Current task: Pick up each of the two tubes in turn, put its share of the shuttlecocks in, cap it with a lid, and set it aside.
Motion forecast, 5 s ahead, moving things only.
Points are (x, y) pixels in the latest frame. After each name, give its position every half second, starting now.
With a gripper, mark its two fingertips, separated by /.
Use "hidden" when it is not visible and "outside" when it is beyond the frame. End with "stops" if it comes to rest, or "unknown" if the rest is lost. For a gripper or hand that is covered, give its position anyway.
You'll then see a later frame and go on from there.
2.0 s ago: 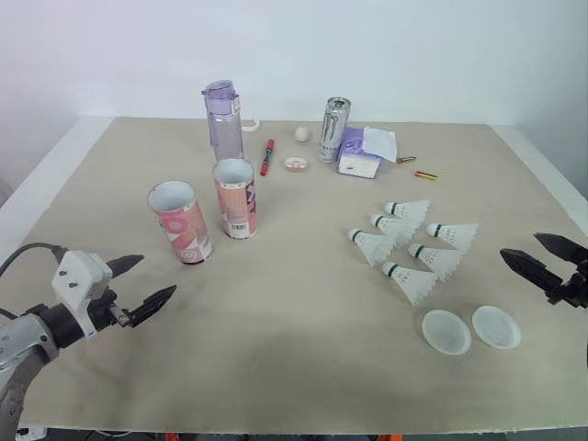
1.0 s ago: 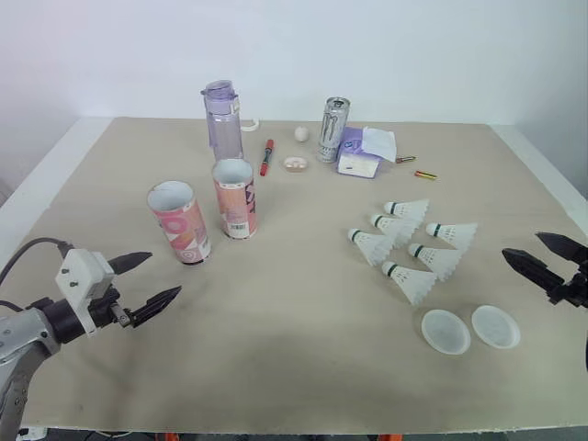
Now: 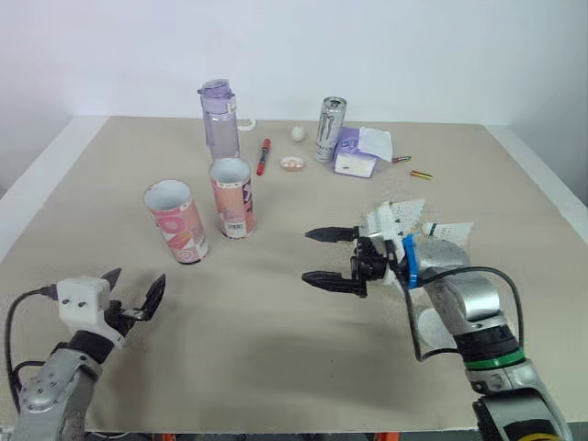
pink patterned tube: (176, 222) (176, 222) (175, 222) (174, 220) (179, 220) (184, 222) (201, 245) (237, 252) (276, 254) (308, 256) (312, 256)
white shuttlecock: hidden hidden (406, 279) (406, 279) (406, 279) (406, 279) hidden hidden hidden (422, 281) (423, 282)
white shuttlecock: hidden hidden hidden hidden hidden hidden (371, 245) (375, 245) (380, 245) (384, 245) (385, 245)
white shuttlecock: hidden hidden hidden hidden hidden hidden (436, 260) (440, 261) (445, 261) (449, 262) (450, 262)
round white plastic lid: (441, 331) (441, 331) (441, 331) (441, 331) (441, 331) (442, 331) (445, 333) (449, 333) (453, 333) stops
left gripper: (121, 268)/(164, 274) (141, 255)/(180, 266) (161, 242)/(195, 258) (171, 229)/(208, 243) (178, 229)/(215, 243) (183, 232)/(215, 246) (208, 255)/(223, 278) (239, 260)/(245, 286) (270, 260)/(269, 287) (296, 260)/(289, 289) (300, 260)/(292, 289)
right gripper: (304, 234)/(301, 277) (300, 233)/(295, 275) (295, 233)/(289, 273) (296, 229)/(290, 270) (297, 228)/(291, 269) (299, 230)/(292, 273) (303, 239)/(297, 285) (346, 248)/(333, 290) (399, 257)/(377, 292) (440, 267)/(411, 294) (436, 280)/(401, 293)

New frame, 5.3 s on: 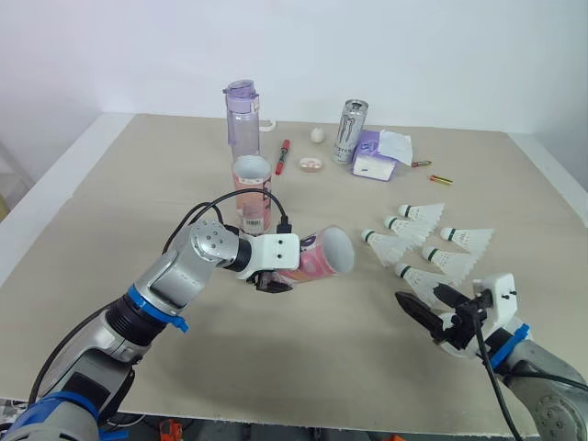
white shuttlecock: (424, 282) (426, 277) (423, 252) (419, 226) (363, 218) (362, 220) (339, 236) (328, 242) stops
right gripper: (434, 288)/(395, 293) (435, 289)/(408, 287) (427, 266)/(408, 266) (418, 243)/(408, 246) (365, 230)/(358, 237) (370, 231)/(364, 238) (389, 208)/(366, 237) (423, 238)/(390, 255) (401, 250)/(368, 260) (388, 244)/(356, 248) (382, 240)/(363, 242)

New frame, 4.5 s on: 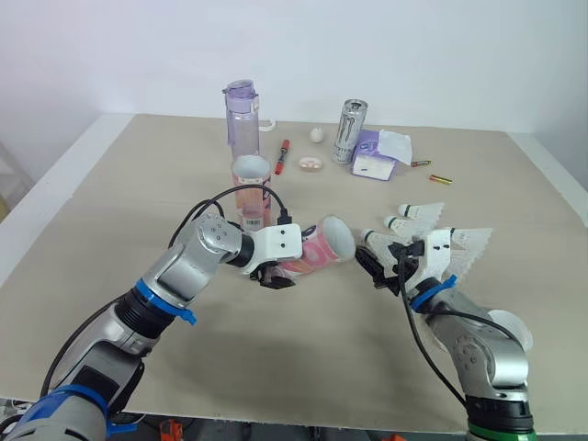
white shuttlecock: (384, 245) (386, 244) (384, 233) (383, 219) (360, 231) (331, 241) stops
white shuttlecock: (449, 261) (449, 261) (450, 261) hidden hidden hidden hidden (452, 260) (452, 259) (447, 241) (433, 197)
right gripper: (388, 244)/(356, 248) (382, 240)/(363, 242) (378, 232)/(365, 234) (379, 226)/(369, 234) (360, 240)/(350, 249) (373, 214)/(361, 266) (444, 241)/(416, 267) (481, 262)/(443, 271) (463, 260)/(437, 264) (443, 242)/(428, 243) (423, 205)/(414, 209)

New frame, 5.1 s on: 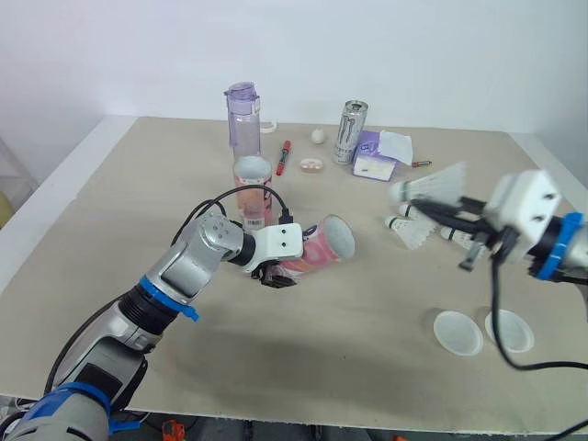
pink patterned tube: (315, 247) (317, 247) (319, 246) (320, 246) (320, 246) (314, 246) (316, 245) (320, 244) (325, 256) (333, 272) (335, 273)
white shuttlecock: (430, 188) (387, 212) (345, 235) (336, 240) hidden hidden hidden (332, 239) (326, 239) (335, 258) (338, 259)
left gripper: (303, 255)/(297, 283) (305, 255)/(299, 283) (307, 255)/(301, 283) (309, 255)/(302, 283) (309, 253)/(302, 282) (304, 252)/(299, 280) (306, 252)/(300, 280) (309, 253)/(302, 280) (332, 269)/(340, 296) (337, 281)/(345, 311) (339, 282)/(346, 311)
right gripper: (419, 198)/(411, 202) (402, 192)/(392, 220) (386, 186)/(374, 237) (346, 216)/(345, 240) (320, 240)/(320, 249) (303, 249)/(304, 255) (319, 231)/(321, 237) (343, 208)/(345, 213) (415, 256)/(415, 261) (438, 285)/(437, 289) (457, 293)/(457, 320)

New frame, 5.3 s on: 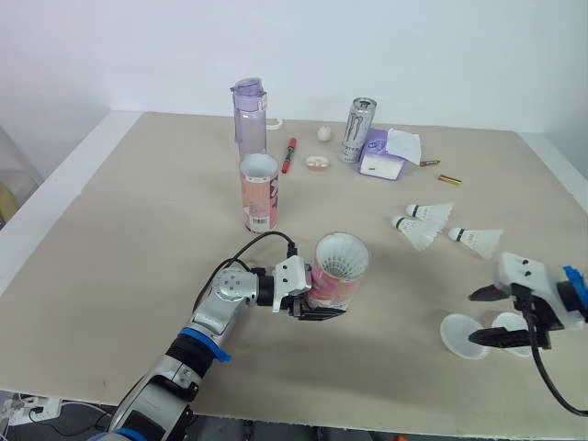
round white plastic lid: (465, 336) (463, 334) (431, 291) (400, 247) (375, 241) (351, 245) (343, 246) stops
right gripper: (469, 298)/(469, 338) (454, 304)/(452, 333) (419, 261)/(419, 281) (384, 218)/(385, 228) (358, 214)/(360, 222) (335, 221)/(337, 228) (327, 222)/(329, 228) (328, 219)/(330, 225) (327, 224)/(329, 231) (327, 229)/(329, 235) (326, 214)/(330, 226)

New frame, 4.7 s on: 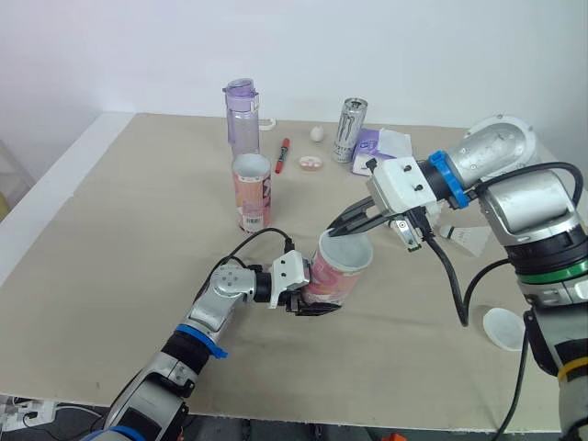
pink patterned tube: (336, 269) (336, 268) (334, 266) (333, 267) (333, 267) (333, 267) (328, 267) (325, 267) (321, 267) (315, 269) (311, 270)
round white plastic lid: (345, 250) (345, 248) (342, 246) (340, 246) (340, 247) (339, 249) (334, 248) (330, 245) (326, 245) (318, 248) (313, 249)
left gripper: (337, 277)/(342, 307) (337, 277)/(341, 306) (335, 276)/(340, 305) (334, 275)/(339, 304) (332, 273)/(338, 306) (330, 271)/(337, 308) (320, 266)/(329, 309) (303, 267)/(307, 311) (282, 268)/(287, 313) (277, 269)/(284, 315) (277, 271)/(283, 317)
right gripper: (327, 229)/(329, 235) (327, 215)/(332, 228) (334, 240)/(335, 246) (331, 246)/(333, 252) (353, 257)/(353, 265) (375, 268)/(372, 279) (369, 270)/(364, 303) (342, 272)/(335, 311) (323, 267)/(309, 304) (307, 269)/(292, 304) (299, 274)/(285, 306)

